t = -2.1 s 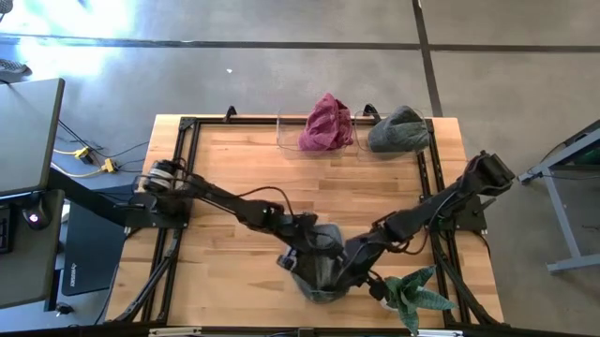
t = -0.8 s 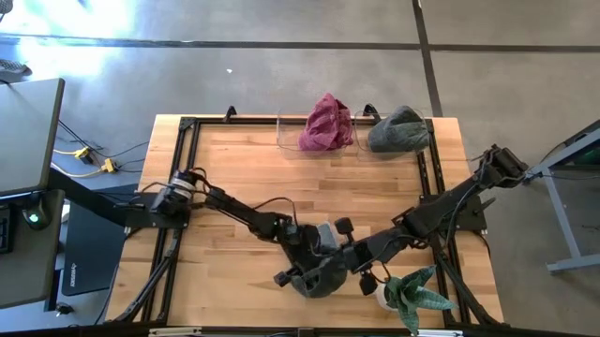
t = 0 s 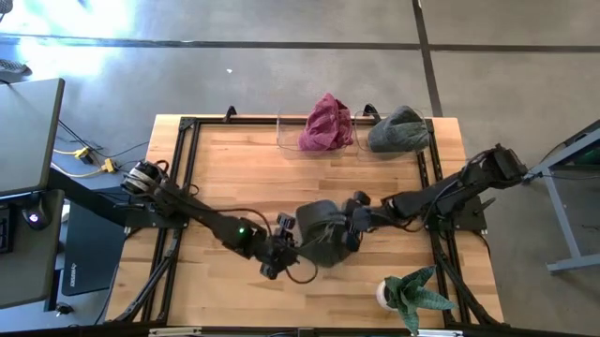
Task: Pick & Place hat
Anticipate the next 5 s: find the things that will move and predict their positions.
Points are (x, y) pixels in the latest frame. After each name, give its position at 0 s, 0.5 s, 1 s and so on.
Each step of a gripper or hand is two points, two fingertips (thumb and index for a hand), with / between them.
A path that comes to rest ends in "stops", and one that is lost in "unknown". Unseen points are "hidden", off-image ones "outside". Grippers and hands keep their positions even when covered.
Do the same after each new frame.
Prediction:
gray baseball cap: (322, 232) (333, 219) (332, 211) (329, 212) (329, 213) (333, 215) (330, 218) (328, 219) (326, 220) (326, 220) (320, 233)
robot's left gripper: (298, 240)/(296, 247) (319, 251)/(317, 258) (317, 210)/(319, 216) (299, 205)/(300, 212) (291, 210)/(292, 216) (324, 223)/(325, 230) (306, 215)/(307, 222) (321, 246)/(318, 252) (325, 242)/(319, 255) (328, 241)/(324, 252) (325, 266)/(324, 267)
robot's right gripper: (335, 225)/(335, 225) (338, 221)/(340, 216) (345, 238)/(345, 228) (336, 260)/(332, 248) (341, 244)/(335, 236) (342, 246)/(342, 246) (350, 247)/(350, 246) stops

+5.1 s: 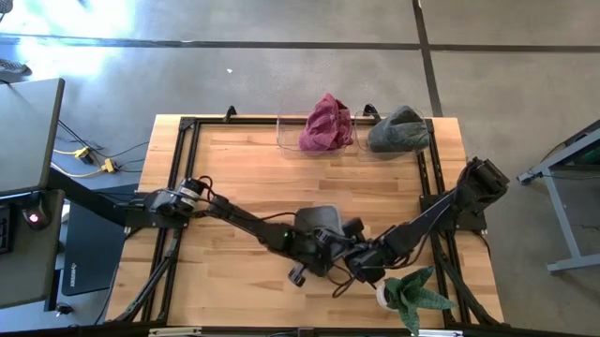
gray baseball cap: (319, 236) (319, 229) (318, 227) (318, 227) (317, 227) (317, 227) (328, 217) (362, 184) (395, 127) (387, 126) (401, 113)
robot's left gripper: (324, 266)/(324, 267) (327, 253)/(325, 256) (327, 240)/(322, 252) (293, 219)/(292, 232) (279, 213)/(281, 224) (285, 209)/(288, 220) (265, 202)/(270, 212) (284, 216)/(286, 227) (319, 229)/(319, 242) (318, 231)/(318, 244) (318, 234)/(316, 247)
robot's right gripper: (350, 249)/(350, 249) (356, 251)/(352, 240) (360, 251)/(356, 239) (347, 264)/(343, 251) (326, 266)/(322, 251) (324, 259)/(321, 250) (328, 251)/(328, 249) (368, 178)/(368, 177) (394, 127)/(395, 126) (384, 107)/(386, 106) (394, 95)/(395, 93)

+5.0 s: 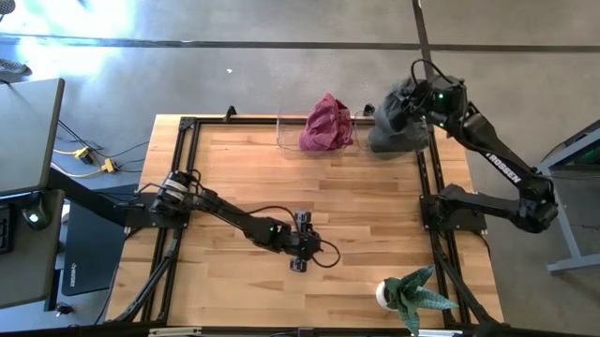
gray baseball cap: (401, 113) (392, 124) stops
robot's right gripper: (394, 95)/(395, 93) (381, 106)/(382, 105) (400, 117)/(401, 115) (399, 122)/(405, 117) (396, 133)/(407, 126) (398, 141)/(401, 139) (410, 140)/(410, 140) (388, 128)/(388, 128) (385, 120)/(386, 120) (381, 128)/(381, 128) (376, 181)/(376, 181)

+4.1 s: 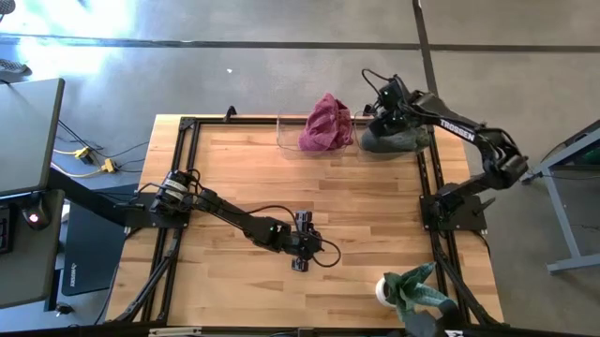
robot's left gripper: (319, 234)/(318, 246) (319, 233)/(318, 246) (318, 232)/(318, 245) (317, 219)/(318, 231) (302, 192)/(305, 205) (280, 173)/(284, 186) (257, 163)/(259, 166) (241, 170)/(241, 171) (237, 178)/(237, 178) (239, 196)/(239, 196) (239, 193)/(239, 193)
robot's right gripper: (387, 118)/(387, 118) (381, 140)/(381, 139) (374, 186)/(374, 186) (372, 197)/(372, 197) (371, 210)/(371, 210) (377, 200)/(377, 200) stops

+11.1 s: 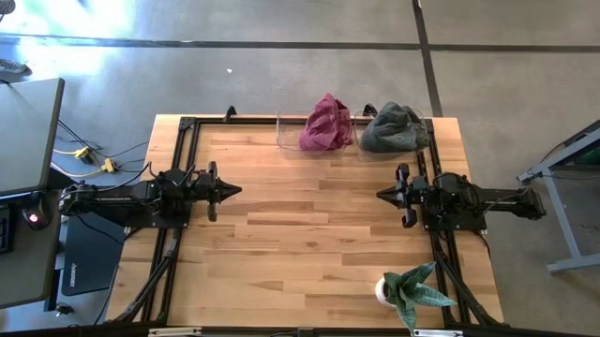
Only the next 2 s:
human hand: outside outside (2, 231)/(15, 217) (13, 218)/(24, 199) (12, 218)/(23, 199)

